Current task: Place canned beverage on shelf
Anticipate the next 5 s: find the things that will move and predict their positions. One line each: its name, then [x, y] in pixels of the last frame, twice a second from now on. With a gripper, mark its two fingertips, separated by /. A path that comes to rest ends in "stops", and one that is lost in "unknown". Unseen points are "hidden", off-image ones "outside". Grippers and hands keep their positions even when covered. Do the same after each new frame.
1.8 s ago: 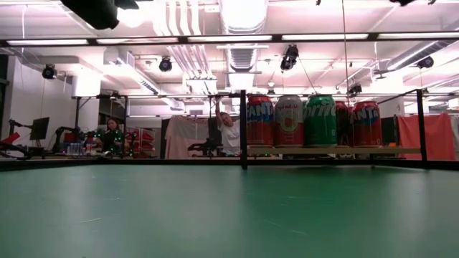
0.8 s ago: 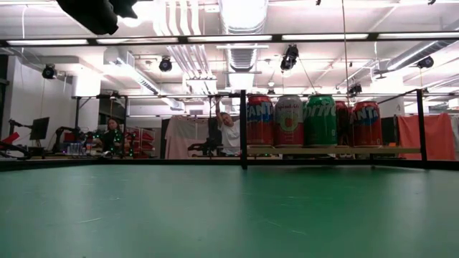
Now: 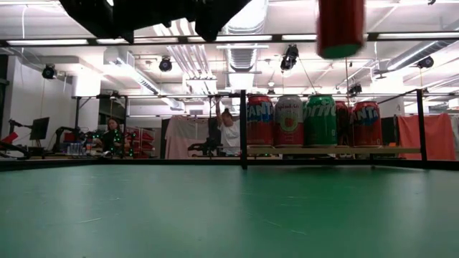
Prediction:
red Coca-Cola can: [341, 15] [350, 30] [355, 33] [355, 33] [351, 32] [342, 28] [338, 27] [330, 35] [313, 51] [306, 59] [305, 60]
robot's left gripper: outside [272, 18]/outside [285, 31]/outside [314, 51]/[321, 22] [308, 49]/[322, 23] [313, 40]/[328, 11] [334, 39]/[354, 7] [333, 43]/[349, 20] [302, 70]/[325, 57] [297, 68]/[322, 56] [297, 68]/[322, 56]
robot's right gripper: outside/[318, 8] [343, 7]/[327, 29] [348, 8]/[330, 31] [348, 8]/[331, 31] [343, 3]/[325, 27] outside/[319, 23] outside/[315, 19] [328, 3]/[308, 27] outside/[317, 13] [315, 9]/[314, 26] [305, 38]/[305, 44]

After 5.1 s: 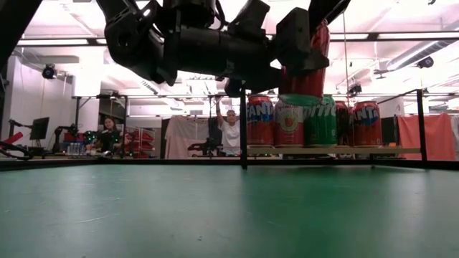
red Coca-Cola can: [305, 60] [330, 74] [355, 88] [361, 107] [355, 118] [349, 121] stops
robot's left gripper: [297, 68]/[324, 55] [300, 59]/[332, 44] [275, 15]/[299, 3] outside outside outside outside outside outside outside outside
robot's right gripper: [305, 37]/[305, 44] [345, 34]/[339, 39] [364, 54]/[359, 56] [361, 93]/[360, 90] [350, 97]/[352, 94] [347, 105]/[349, 101] [346, 106]/[348, 101] [347, 107]/[348, 101] [345, 107]/[348, 99] [343, 103]/[345, 95] [328, 67]/[334, 65]

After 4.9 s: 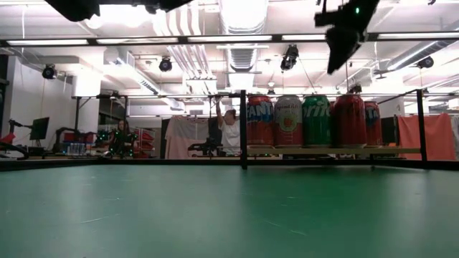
robot's left gripper: outside [214, 1]/outside [222, 2]/[224, 0] [223, 2]/[223, 1] [223, 1]/[223, 1] [223, 1]/[223, 1] [223, 1]/[223, 1] [223, 1]/[223, 1] outside outside outside
robot's right gripper: [331, 76]/[337, 71] [339, 55]/[343, 56] [343, 87]/[343, 87] [341, 96]/[341, 96] [341, 95]/[341, 95] [344, 91]/[344, 91] [360, 88]/[360, 88] [361, 97]/[361, 97] [358, 75]/[358, 75] [337, 35]/[337, 35] [348, 22]/[348, 22]

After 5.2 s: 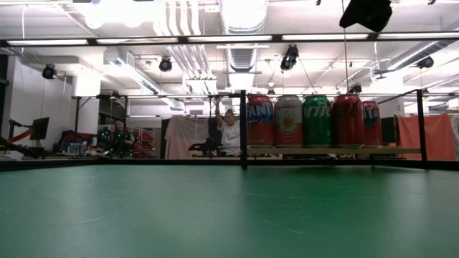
orange Fanta can: hidden hidden hidden hidden hidden [83, 20] [141, 27] [231, 38] [247, 36] [263, 34] [294, 37]
robot's left gripper: outside outside outside outside outside outside outside [231, 13]/[204, 15] [248, 11]/[227, 16] [256, 3]/[237, 9] [257, 5]/[235, 12]
robot's right gripper: [343, 25]/[343, 25] [338, 36]/[338, 36] [339, 35]/[339, 35] [340, 34]/[340, 34] [340, 34]/[340, 34] [341, 21]/[341, 21] outside outside/[306, 7] [279, 17]/[281, 40] [264, 33]/[270, 45] [293, 42]/[296, 48]

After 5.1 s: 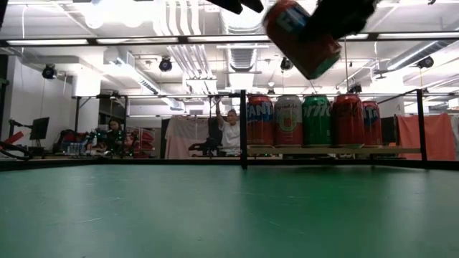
orange Fanta can: [302, 39] [338, 39] [344, 28] [335, 20] [336, 14] [336, 15] [319, 22] [284, 51] [277, 58] stops
robot's left gripper: [257, 9]/[238, 13] [266, 17]/[259, 14] outside [291, 0]/outside [314, 7]/outside [318, 4]/outside [309, 11]/outside [269, 47]/[285, 38] [269, 43]/[285, 32] [266, 45]/[283, 35] [266, 45]/[283, 35]
robot's right gripper: [299, 40]/[304, 48] [331, 39]/[339, 49] [334, 29]/[346, 39] [325, 23]/[339, 30] [323, 19]/[339, 25] [322, 22]/[338, 26] [317, 12]/[337, 23] outside outside [269, 6]/[293, 25] [262, 18]/[289, 33]

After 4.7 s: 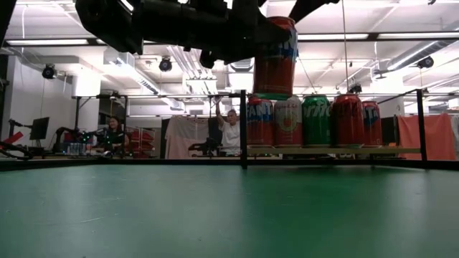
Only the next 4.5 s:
orange Fanta can: [276, 58] [276, 58] [284, 60] [297, 60] [328, 58] [359, 55] [387, 66] [395, 87] [394, 108] [391, 118]
robot's left gripper: [266, 45]/[283, 35] [266, 45]/[283, 35] [266, 45]/[283, 35] [264, 42]/[288, 25] [252, 15]/[273, 3] outside outside outside stops
robot's right gripper: [263, 10]/[288, 29] [261, 25]/[288, 37] [265, 41]/[287, 48] [287, 44]/[305, 48] [310, 27]/[327, 34] [347, 42]/[363, 45] [373, 52]/[390, 53] [383, 74]/[400, 73] [382, 93]/[398, 92] [376, 103]/[393, 102]

